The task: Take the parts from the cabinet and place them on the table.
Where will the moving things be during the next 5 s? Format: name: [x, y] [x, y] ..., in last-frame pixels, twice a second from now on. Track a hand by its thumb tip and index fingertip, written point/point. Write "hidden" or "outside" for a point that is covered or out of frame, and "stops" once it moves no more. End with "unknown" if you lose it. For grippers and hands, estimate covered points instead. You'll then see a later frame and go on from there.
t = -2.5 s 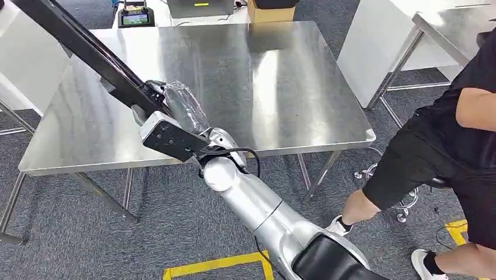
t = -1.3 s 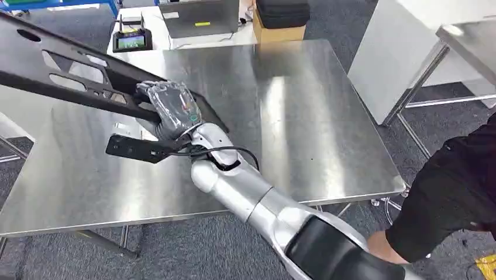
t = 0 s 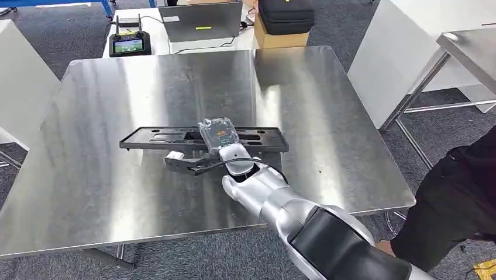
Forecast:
black plastic license plate frame: [204, 139] [203, 141] [202, 142] [202, 142] [202, 142] [202, 142] [196, 143] [191, 143] [202, 134] [203, 127] [202, 118]
five-fingered robot hand: [184, 153]/[199, 125] [177, 148]/[190, 114] [156, 138]/[168, 95] [154, 129]/[150, 77] [209, 131]/[169, 81] [264, 133]/[188, 86] [262, 135]/[188, 89] [260, 137]/[188, 91] [253, 136]/[186, 94] [252, 139]/[190, 98] [251, 141]/[191, 99]

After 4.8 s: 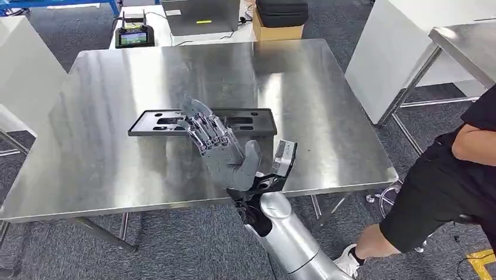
black plastic license plate frame: [203, 122] [201, 113] [209, 103] [208, 95] [206, 87] [210, 79] [214, 72] [213, 65] [211, 58] [210, 51] [207, 45]
five-fingered robot hand: [253, 142]/[193, 100] [249, 140]/[189, 99] [242, 141]/[179, 98] [228, 143]/[180, 108] outside outside outside outside outside outside outside
human hand on the left: outside outside outside [494, 126]/[488, 147] [467, 127]/[461, 144] [421, 130]/[416, 138] [376, 132]/[370, 133] [364, 127]/[358, 127] [360, 121]/[355, 121] [356, 115]/[351, 115] [352, 110]/[347, 109]

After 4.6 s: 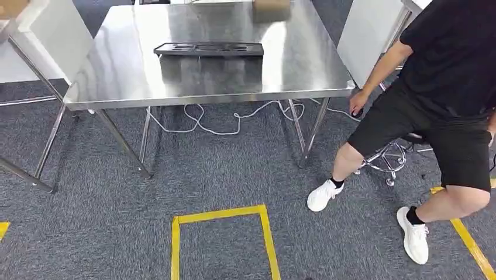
black plastic license plate frame: [209, 50] [207, 43] [204, 39] [205, 29] [205, 17] [202, 11] [191, 7] [153, 8] [104, 13] [43, 30] [6, 36]
human hand on the left: [356, 114]/[350, 114] [351, 109]/[346, 108] [346, 103]/[341, 102] [342, 94]/[338, 95] [338, 82]/[334, 82] [330, 75]/[326, 75] [316, 67]/[312, 67] [284, 58]/[281, 58] [246, 52]/[243, 53] [204, 53]/[199, 54] [165, 55]/[160, 56]
human hand on the right: [489, 139]/[491, 146] [480, 135]/[481, 141] [470, 127]/[470, 133] [460, 118]/[460, 125] [450, 103]/[450, 109] [436, 94]/[436, 101] [413, 82]/[414, 87] [375, 61]/[376, 67] [331, 48]/[334, 54] [285, 42]/[288, 47] [246, 36]/[250, 43]

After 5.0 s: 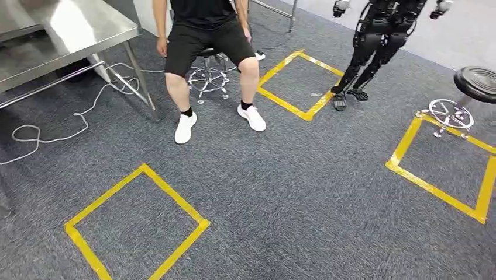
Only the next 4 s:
human hand on the left: [165, 55]/[160, 56] [115, 70]/[109, 70] [71, 84]/[65, 84] outside outside outside outside outside outside
human hand on the right: [246, 36]/[250, 43] [197, 42]/[202, 47] [156, 46]/[162, 52] [103, 58]/[110, 63] [58, 75]/[66, 79] outside outside outside outside

